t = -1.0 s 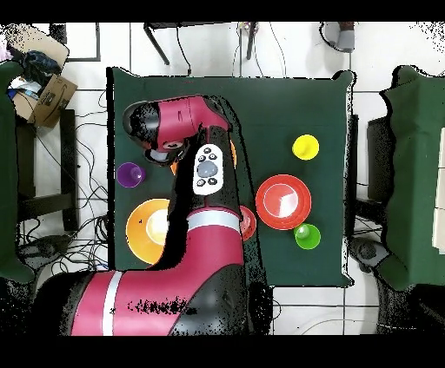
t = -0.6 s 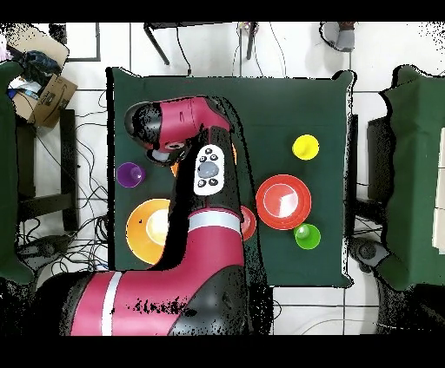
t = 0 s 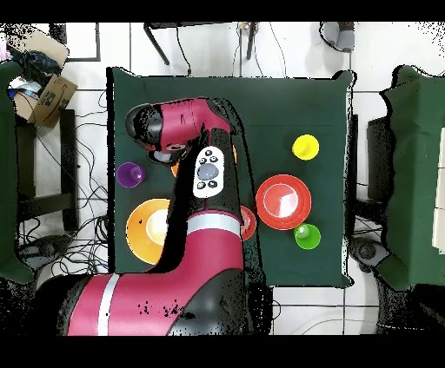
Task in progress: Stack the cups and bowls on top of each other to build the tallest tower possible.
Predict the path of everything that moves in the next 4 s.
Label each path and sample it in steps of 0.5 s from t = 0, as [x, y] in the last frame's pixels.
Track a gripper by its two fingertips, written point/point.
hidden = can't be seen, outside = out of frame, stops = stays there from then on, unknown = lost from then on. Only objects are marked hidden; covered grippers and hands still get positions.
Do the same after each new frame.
gripper: [193, 155]/[193, 155] [195, 152]/[195, 152] [195, 151]/[195, 151] [189, 148]/[201, 151] [189, 149]/[201, 152] [189, 149]/[201, 153] [188, 160]/[200, 164] [186, 156]/[199, 159] [180, 147]/[194, 152]

